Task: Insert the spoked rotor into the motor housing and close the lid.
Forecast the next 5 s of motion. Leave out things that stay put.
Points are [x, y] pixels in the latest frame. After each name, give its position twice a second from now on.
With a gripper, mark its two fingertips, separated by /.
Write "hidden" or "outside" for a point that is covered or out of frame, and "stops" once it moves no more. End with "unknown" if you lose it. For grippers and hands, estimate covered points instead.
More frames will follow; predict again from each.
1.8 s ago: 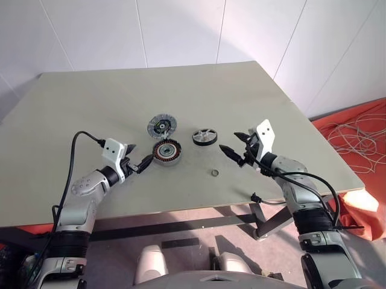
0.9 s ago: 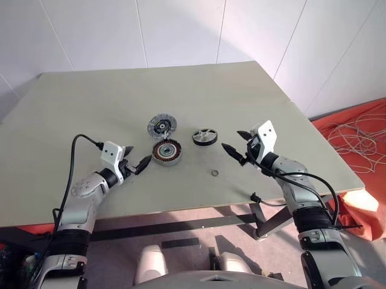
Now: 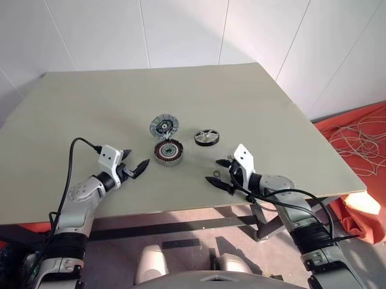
small metal ring: [217, 173] [217, 173] [219, 170] [214, 158] [195, 145] [178, 147] [168, 149] stops
left gripper: [132, 150]/[150, 159] [131, 146]/[150, 155] [130, 147]/[148, 156] [129, 145]/[148, 154] [131, 142]/[150, 151] [130, 142]/[149, 151] stops
right gripper: [215, 161]/[205, 177] [222, 162]/[211, 178] [222, 163]/[216, 172] [215, 155]/[211, 159] [196, 142]/[193, 147] [179, 144]/[176, 149] [169, 146]/[166, 151] stops

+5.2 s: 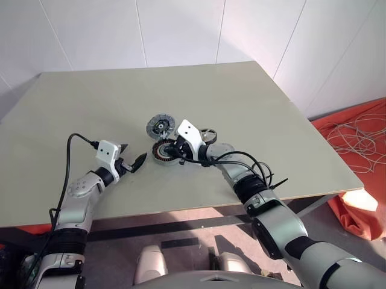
grey round motor lid: [161, 126] [168, 126] stops
right gripper: [168, 146]/[164, 151] [173, 138]/[163, 157] [173, 135]/[162, 155] [174, 134]/[163, 152] [175, 141]/[173, 146] [173, 144]/[169, 149] [167, 146]/[164, 150] [165, 148]/[162, 152] [165, 143]/[162, 147] [167, 145]/[164, 148] [190, 137]/[187, 141]

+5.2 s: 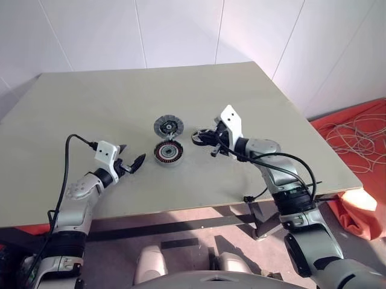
spoked rotor: [204, 137] [204, 137] [204, 137] [203, 136] [201, 136] [199, 135] [177, 144] [171, 145] [169, 147] stops
right gripper: [201, 132]/[198, 137] [210, 133]/[210, 139] [213, 135]/[218, 142] [210, 137]/[215, 143] [208, 136]/[212, 141] [206, 135]/[209, 139] [183, 143]/[187, 147] [177, 143]/[180, 147] [174, 143]/[178, 148] [171, 139]/[180, 150] [173, 131]/[184, 143]

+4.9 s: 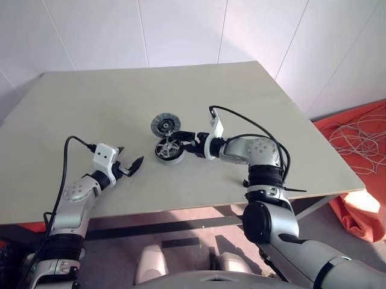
left gripper: [124, 147]/[144, 157] [127, 145]/[146, 155] [132, 145]/[150, 154] [136, 145]/[154, 155] [137, 145]/[155, 154] [138, 143]/[156, 153] [140, 143]/[158, 153] [139, 145]/[157, 154] [138, 146]/[155, 155] stops
right gripper: [171, 135]/[182, 147] [177, 136]/[190, 137] [173, 143]/[185, 140] [163, 144]/[171, 144] [167, 149]/[172, 147] [182, 149]/[181, 141] [176, 160]/[175, 138] [174, 168]/[174, 146] [177, 164]/[177, 147] [176, 162]/[177, 152] [177, 167]/[178, 148]

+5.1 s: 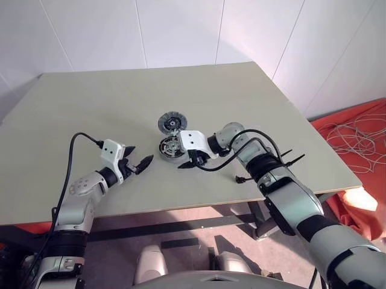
spoked rotor: [173, 148] [173, 148] [173, 148] [173, 147] [173, 147] [171, 147] [170, 148] [173, 140] [182, 145] [188, 152] [178, 151]
round motor housing: [173, 150] [173, 150] [173, 150] [173, 150] [173, 149] [171, 150] [170, 150] [173, 143] [182, 148] [187, 155] [178, 153]
grey round motor lid: [173, 123] [173, 123] [173, 123] [172, 123] [172, 122] [170, 122] [169, 122] [188, 120] [199, 125] [205, 131] [201, 135]
right gripper: [177, 168]/[179, 147] [176, 169]/[177, 148] [181, 166]/[181, 148] [188, 164]/[184, 148] [188, 161]/[180, 148] [185, 161]/[178, 148] [183, 159]/[177, 148] [181, 150]/[177, 144] [188, 154]/[185, 150] [193, 161]/[190, 156] [178, 163]/[176, 156]

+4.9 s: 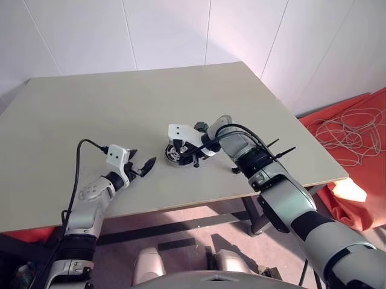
grey round motor lid: [201, 135] [198, 134] [198, 135] [202, 135] [201, 135] [198, 135] [188, 135] [181, 141] [179, 148] stops
left gripper: [138, 150]/[156, 157] [138, 150]/[156, 157] [138, 149]/[156, 156] [140, 147]/[158, 155] [143, 143]/[161, 152] [143, 142]/[161, 151] [139, 141]/[157, 149] [134, 140]/[153, 148] [134, 140]/[152, 147] [134, 139]/[153, 147] [138, 138]/[156, 146]
right gripper: [179, 164]/[177, 157] [173, 160]/[171, 151] [166, 148]/[167, 126] [176, 108]/[184, 90] [222, 111]/[228, 102] [205, 136]/[209, 132] [177, 135]/[180, 132] [172, 142]/[175, 139] [171, 148]/[174, 145] stops

